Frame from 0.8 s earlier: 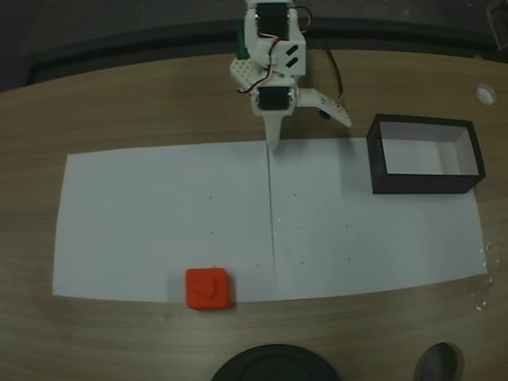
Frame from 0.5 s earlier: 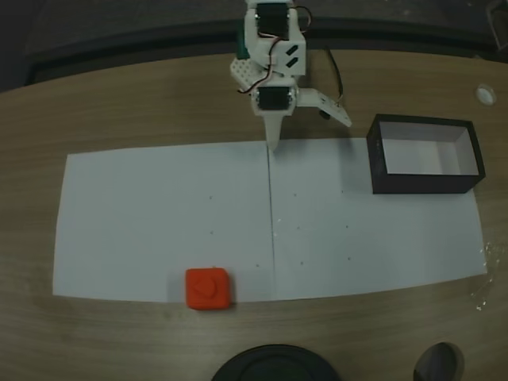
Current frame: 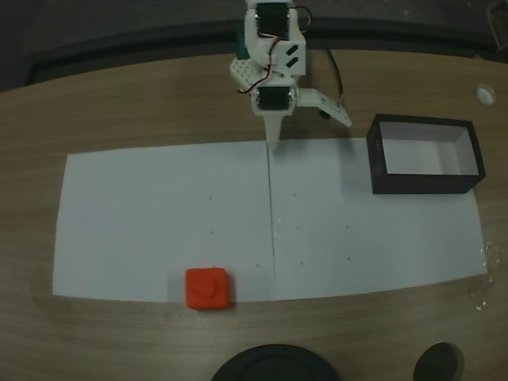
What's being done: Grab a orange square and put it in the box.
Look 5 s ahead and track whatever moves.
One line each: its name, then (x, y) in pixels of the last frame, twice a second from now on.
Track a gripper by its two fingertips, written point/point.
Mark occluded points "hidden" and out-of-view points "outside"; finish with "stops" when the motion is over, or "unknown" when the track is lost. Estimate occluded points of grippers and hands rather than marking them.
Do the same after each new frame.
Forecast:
orange cube: (208, 288) (208, 288) (208, 288) (208, 288) (208, 288) (208, 288) (285, 220) (361, 153) (426, 103) (424, 118) (422, 131)
gripper: (275, 164)/(275, 164) (270, 168)/(270, 168) (263, 156)/(264, 158) (233, 251)/(241, 210) (225, 305)/(234, 261) (203, 309)/(214, 268) (215, 310)/(219, 286) (490, 118)/(461, 121) (460, 106)/(436, 104) (461, 127)/(439, 124) (456, 135)/(435, 130)

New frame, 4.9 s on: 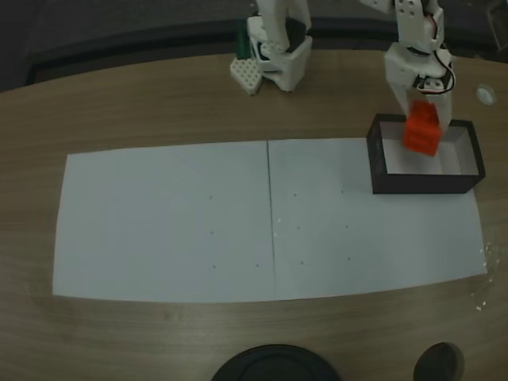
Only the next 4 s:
orange cube: (422, 129) (422, 138) (422, 147) (423, 138) (426, 130) (431, 143) (438, 151) stops
gripper: (456, 132)/(435, 128) (460, 137)/(439, 131) (459, 150)/(439, 144) (456, 149)/(436, 143) (461, 130)/(440, 126) (461, 130)/(428, 123) (429, 167)/(429, 166) (308, 121)/(308, 121) (288, 110)/(288, 110)

